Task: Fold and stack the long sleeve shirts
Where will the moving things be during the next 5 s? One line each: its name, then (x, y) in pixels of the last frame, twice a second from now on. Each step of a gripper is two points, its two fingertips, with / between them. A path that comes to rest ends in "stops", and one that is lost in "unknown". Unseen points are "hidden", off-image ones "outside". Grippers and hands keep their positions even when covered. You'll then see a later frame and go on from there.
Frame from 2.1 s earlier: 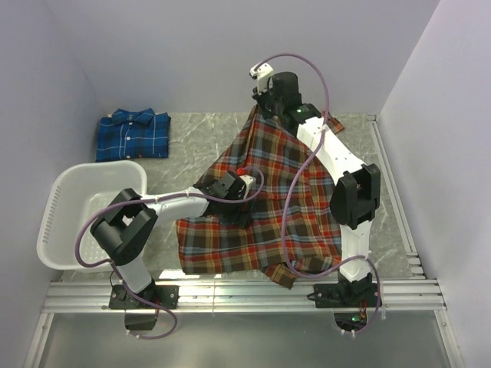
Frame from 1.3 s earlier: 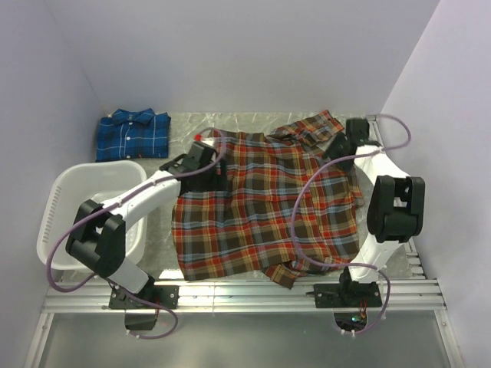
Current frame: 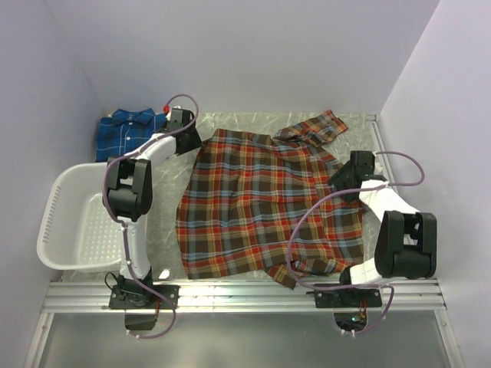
robot's left gripper: (187, 151)/(199, 146) (195, 146)/(208, 143) (203, 145)/(207, 144) (198, 144)/(198, 144) (179, 131)/(184, 131) (174, 130)/(195, 126) (200, 199)/(221, 196) (196, 208)/(217, 205) (195, 211)/(217, 209) (222, 180)/(242, 182) (219, 195)/(239, 197)
robot's right gripper: (330, 184)/(340, 195) (318, 184)/(329, 194) (315, 185)/(326, 194) (314, 193)/(325, 202) (315, 193)/(326, 202) (327, 159)/(339, 168) (329, 158)/(339, 166) (341, 170)/(348, 181) (340, 161)/(351, 169) (313, 147)/(327, 146) (302, 155)/(314, 150)

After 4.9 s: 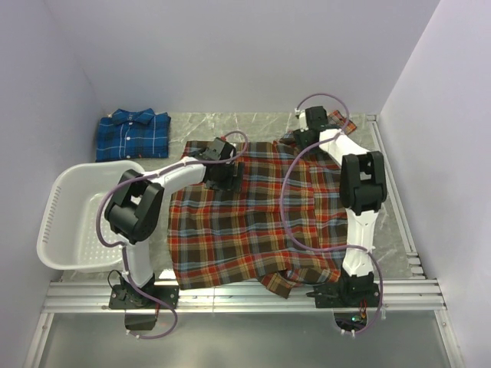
red and brown plaid shirt: (266, 207) (266, 207) (266, 207) (266, 208) (266, 207) (266, 207) (266, 205) (266, 195) (266, 173) stops
robot's left gripper: (220, 190)/(240, 192) (216, 198)/(236, 201) (216, 199)/(236, 201) (211, 180)/(231, 178) (199, 167)/(217, 161) (191, 167)/(210, 160) (191, 208)/(212, 203) (199, 197)/(218, 192) (198, 166)/(216, 159) (187, 165)/(207, 156) (173, 223)/(193, 214)
robot's right gripper: (305, 154)/(317, 149) (307, 153)/(318, 146) (315, 143)/(327, 138) (312, 126)/(326, 129) (308, 185)/(321, 191) (318, 187)/(330, 194) (320, 208)/(332, 215) (316, 200)/(328, 207) (315, 173)/(325, 181) (323, 171)/(337, 182) (330, 213)/(342, 224)

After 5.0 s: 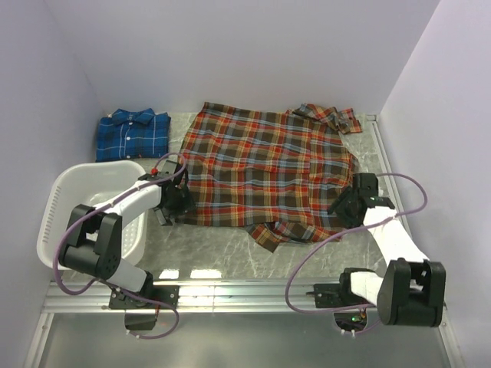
red and brown plaid shirt: (266, 172) (266, 172) (266, 171) (266, 171) (267, 171) (267, 170) (268, 168) (269, 166) (269, 163) stops
robot's left gripper: (173, 223)/(193, 214) (175, 224)/(190, 216) (181, 219)/(181, 219) (178, 215)/(178, 215) (177, 212)/(177, 212) (173, 208)/(173, 208) (168, 208)/(168, 208) (172, 186)/(172, 186) (179, 174)/(179, 174) (182, 157)/(182, 157) (185, 158)/(185, 158)
robot's right gripper: (330, 213)/(342, 224) (340, 220)/(351, 233) (339, 226)/(349, 237) (333, 226)/(342, 235) (332, 228)/(338, 235) (343, 224)/(343, 224) (344, 229)/(344, 229) (345, 206)/(345, 206) (342, 194)/(342, 194) (341, 185)/(341, 185) (340, 182)/(340, 182)

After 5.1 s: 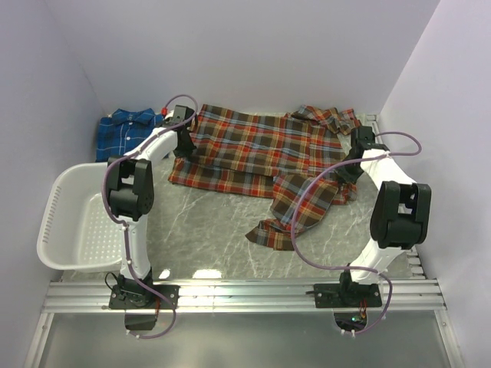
robot's left gripper: (185, 155)/(185, 155) (184, 156)/(186, 155) (172, 151)/(185, 145) (175, 164)/(186, 158) (183, 178)/(190, 174) (178, 190)/(187, 185) (185, 194)/(205, 189) (202, 193)/(223, 194) (201, 183)/(222, 185) (199, 186)/(221, 188) (196, 188)/(217, 188)
robot's right gripper: (340, 181)/(340, 181) (339, 180)/(339, 180) (336, 162)/(348, 173) (338, 184)/(345, 192) (341, 200)/(342, 201) (345, 204)/(346, 206) (335, 193)/(347, 205) (305, 224)/(321, 232) (301, 236)/(305, 238) (295, 192)/(295, 192) (294, 156)/(294, 156)

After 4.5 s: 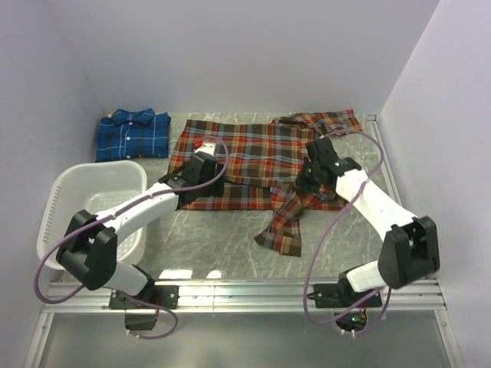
robot's left gripper: (199, 186)/(220, 187) (196, 188)/(217, 188) (197, 191)/(217, 192) (198, 193)/(219, 194) (194, 181)/(213, 176) (187, 188)/(204, 180) (187, 191)/(206, 183) (234, 162)/(250, 155) (247, 170)/(260, 165) (252, 171)/(263, 167) (256, 167)/(256, 167)
robot's right gripper: (294, 189)/(294, 189) (294, 154)/(294, 154) (290, 137)/(290, 137) (287, 118)/(295, 126) (306, 131)/(315, 138) (324, 194)/(328, 201) (333, 188)/(341, 200) (319, 177)/(334, 189) (315, 185)/(330, 197) stops

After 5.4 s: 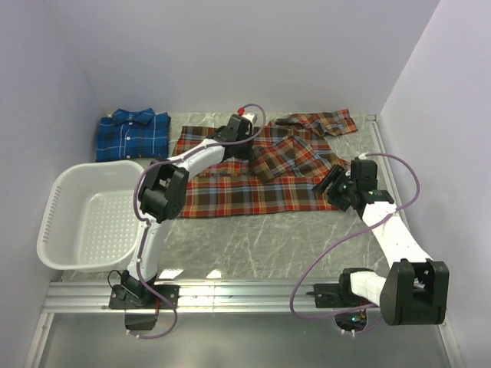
robot's left gripper: (251, 156)/(251, 156) (241, 117)/(241, 117) (236, 93)/(236, 93) (225, 125)/(225, 125) (211, 167)/(211, 167) (197, 191)/(203, 195) (185, 188)/(207, 186) (186, 192)/(199, 181) (199, 200)/(207, 192) (204, 201)/(208, 197) (205, 193)/(205, 193)
robot's right gripper: (314, 189)/(328, 200) (314, 189)/(328, 200) (315, 189)/(328, 200) (316, 190)/(329, 200) (318, 189)/(330, 199) (317, 192)/(330, 202) (315, 193)/(327, 202) (307, 190)/(318, 197) stops

